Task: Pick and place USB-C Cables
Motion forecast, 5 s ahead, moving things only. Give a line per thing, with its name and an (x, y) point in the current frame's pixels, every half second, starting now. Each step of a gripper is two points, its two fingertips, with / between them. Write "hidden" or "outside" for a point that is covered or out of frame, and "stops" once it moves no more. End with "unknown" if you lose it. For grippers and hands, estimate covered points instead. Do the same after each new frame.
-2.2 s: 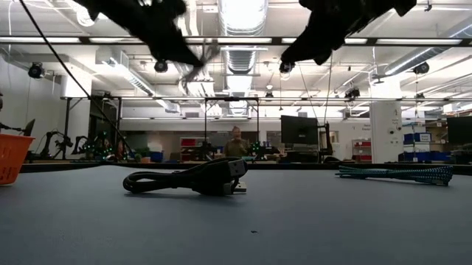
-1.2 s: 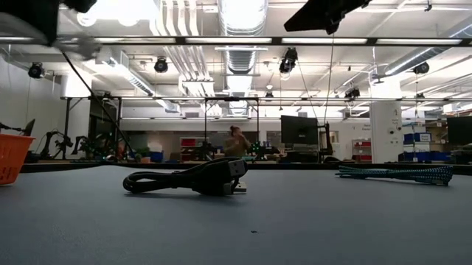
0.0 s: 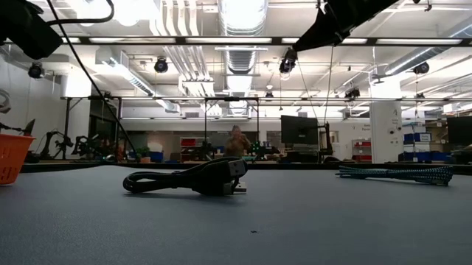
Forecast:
robot's left gripper: outside outside outside outside outside outside outside outside (144, 52)/(144, 47) (181, 50)/(180, 50) (203, 29)/(204, 27)
robot's right gripper: (294, 48)/(294, 49) (291, 46)/(292, 47) (289, 33)/(290, 34) (288, 42)/(289, 43) (288, 43)/(289, 44) (290, 43)/(291, 44) (293, 38)/(294, 40) (296, 45)/(296, 46) (297, 52)/(297, 53) (290, 25)/(290, 27) (295, 57)/(296, 61)

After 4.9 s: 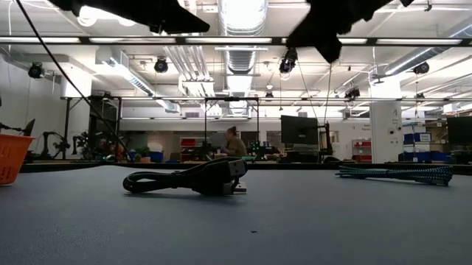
teal braided USB cable: (398, 174) (398, 174) (398, 174) (398, 174) (398, 174) (398, 174) (398, 174) (398, 174) (389, 172) (365, 166) (317, 135)
robot's left gripper: (203, 27)/(205, 26) (201, 31)/(203, 28) (196, 22)/(198, 17) (193, 25)/(196, 24) (190, 33)/(194, 34) (191, 31)/(194, 33) (191, 33)/(195, 34) (194, 29)/(198, 24) (196, 8)/outside (201, 22)/(204, 13) (202, 10)/(203, 0)
robot's right gripper: (286, 40)/(287, 44) (347, 95)/(348, 97) (346, 95)/(349, 97) (346, 101)/(353, 105) (351, 126)/(362, 130) (357, 133)/(368, 136) (361, 142)/(371, 146) (362, 160)/(371, 163) (369, 189)/(374, 187) (344, 170)/(344, 170) (292, 132)/(292, 132)

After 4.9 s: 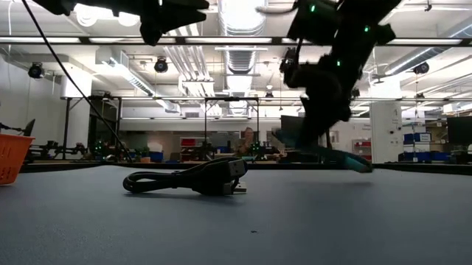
teal braided USB cable: (322, 151) (295, 71) (289, 46) (277, 31) (281, 28) (282, 25) (277, 19) (278, 20) (279, 21) (261, 28) (232, 36)
robot's left gripper: (202, 13)/(204, 4) (205, 4)/outside (222, 7)/outside (222, 7)/outside (227, 5)/outside (237, 1)/outside (246, 5)/outside (275, 8)/outside (274, 5)/(274, 3) (262, 14)/(263, 13) (229, 37)/(230, 36)
robot's right gripper: (302, 146)/(302, 146) (276, 55)/(276, 55) (284, 29)/(284, 29) (274, 9)/(274, 10) outside/(277, 0) outside outside outside outside outside/(281, 4) (308, 22)/(310, 27)

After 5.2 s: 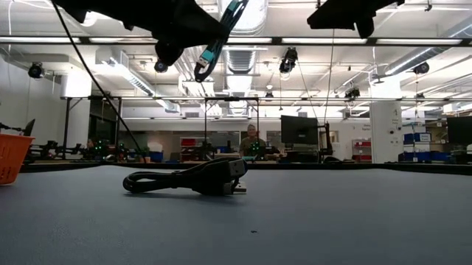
teal braided USB cable: (221, 39) (163, 48) (105, 57) (52, 68) (18, 86) (8, 92) (9, 96) (18, 98) (25, 94) (32, 91) (26, 103)
robot's left gripper: (223, 35)/(223, 33) (198, 49)/(198, 48) (130, 62)/(130, 61) (32, 71)/(32, 70) outside outside outside outside outside outside outside
robot's right gripper: (308, 23)/(310, 26) (347, 56)/(347, 56) (344, 57)/(344, 57) (314, 59)/(314, 59) (293, 64)/(293, 64) (299, 50)/(299, 50) (296, 44)/(296, 45) (294, 42)/(294, 42) (309, 9)/(309, 9) (320, 16)/(320, 16) (321, 21)/(321, 21)

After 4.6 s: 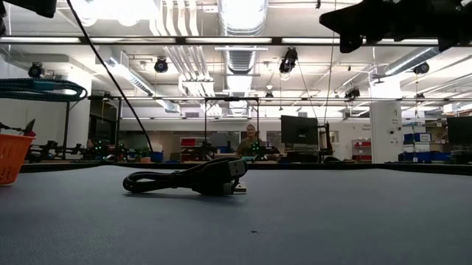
teal braided USB cable: (33, 90) (24, 106) (15, 122) (16, 127) (16, 127) (15, 128) (15, 128) (15, 129) (13, 131) (12, 133) (10, 137)
robot's left gripper: outside outside outside outside outside outside outside (7, 107)/(7, 106) (11, 107)/(11, 107) outside outside
robot's right gripper: (321, 17)/(321, 17) (321, 24)/(321, 24) (321, 24)/(321, 24) (317, 2)/(317, 2) outside stops

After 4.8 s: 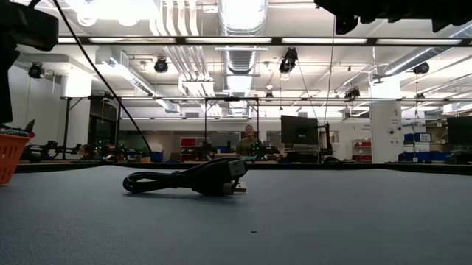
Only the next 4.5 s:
teal braided USB cable: (11, 134) (10, 140) (8, 147) (7, 151) stops
robot's left gripper: (0, 116)/(0, 116) outside outside outside (124, 38)/(124, 38) (189, 72)/(189, 72) (193, 120)/(193, 120) (193, 122)/(194, 121) (205, 147)/(207, 143) (195, 152)/(192, 144)
robot's right gripper: outside outside outside outside outside outside (317, 9)/(317, 9) (320, 18)/(320, 18) stops

